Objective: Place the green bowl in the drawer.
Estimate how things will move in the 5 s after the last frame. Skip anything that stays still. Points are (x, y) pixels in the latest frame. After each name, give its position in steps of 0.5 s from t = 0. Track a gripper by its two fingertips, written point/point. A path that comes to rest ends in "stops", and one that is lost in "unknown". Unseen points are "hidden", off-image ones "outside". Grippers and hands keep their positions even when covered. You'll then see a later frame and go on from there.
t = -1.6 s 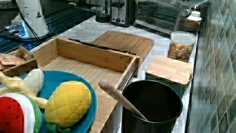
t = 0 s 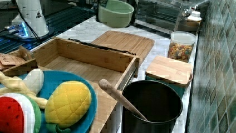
green bowl: (116, 13) (107, 28) (98, 42) (91, 56) (86, 71) (83, 72) stops
robot gripper: (100, 8)/(104, 8) (90, 26)/(95, 24) (80, 43)/(86, 41) (73, 58)/(79, 57) (69, 72)/(73, 73) (62, 70)/(76, 74) (56, 69)/(78, 75) (54, 69)/(77, 75) stops

